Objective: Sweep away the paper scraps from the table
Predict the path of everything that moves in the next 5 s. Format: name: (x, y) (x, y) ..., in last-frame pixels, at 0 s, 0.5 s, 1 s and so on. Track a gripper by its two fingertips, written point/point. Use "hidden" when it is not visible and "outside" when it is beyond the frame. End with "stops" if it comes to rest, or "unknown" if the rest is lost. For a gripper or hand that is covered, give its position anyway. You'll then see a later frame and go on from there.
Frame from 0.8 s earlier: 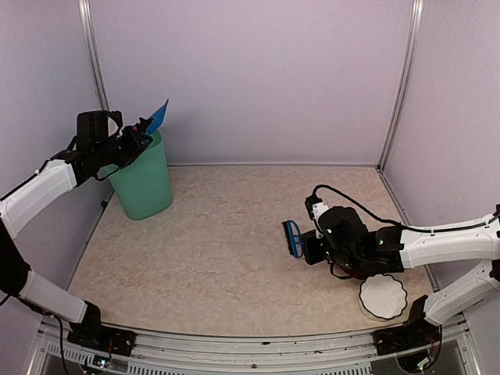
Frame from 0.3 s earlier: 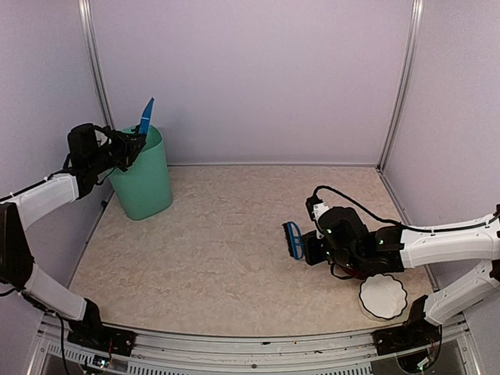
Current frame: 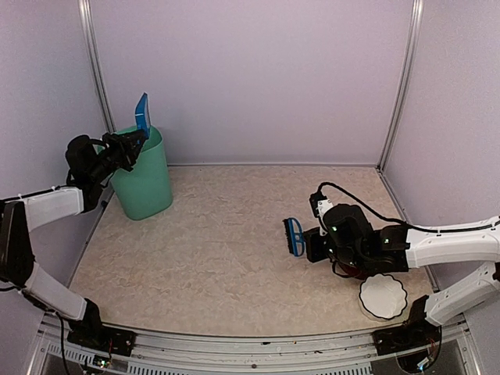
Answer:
blue dustpan: (143, 118) (133, 99) (124, 96) (125, 96) (140, 128) (173, 196) (197, 231) (214, 244) (229, 243) (240, 241) (248, 242)
blue hand brush: (298, 237) (301, 239) (302, 236) (302, 230) (299, 218) (293, 231) (300, 241) (312, 236) (298, 225) (298, 228) (301, 231)
robot's left gripper: (143, 135)/(142, 132) (135, 115)/(132, 112) (125, 116)/(122, 113) (135, 123)/(134, 119) (130, 154)/(132, 150) (161, 220)/(164, 218) (187, 250)/(191, 250) (201, 263)/(205, 263) (215, 262)/(220, 262) (226, 259)/(230, 259) (234, 258)/(238, 258)
robot's right gripper: (304, 235)/(306, 235) (307, 237)/(308, 236) (309, 233)/(310, 233) (310, 232)/(311, 231) (310, 217)/(311, 216) (306, 229)/(307, 229) (311, 241)/(312, 241) (323, 237)/(324, 238) (307, 217)/(310, 221) (311, 208)/(327, 223) (327, 195)/(351, 208)

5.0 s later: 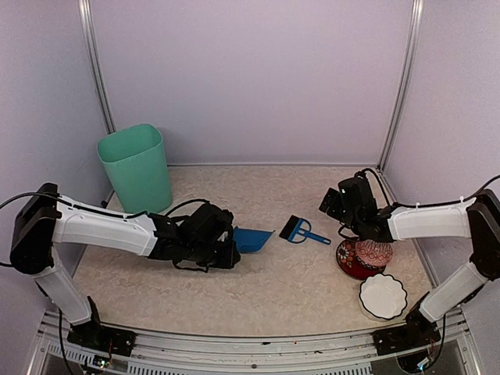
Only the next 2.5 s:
blue dustpan: (248, 241) (253, 250) stops
robot's left gripper: (234, 258)/(238, 258) (234, 258)/(248, 260) (220, 230)/(251, 233) (174, 206)/(206, 204) (125, 196)/(157, 192) (101, 206)/(129, 201)
robot's right gripper: (326, 196)/(351, 209) (327, 198)/(356, 205) (354, 200)/(385, 202) (364, 211)/(395, 206) (368, 208)/(396, 203) (368, 205)/(395, 201)

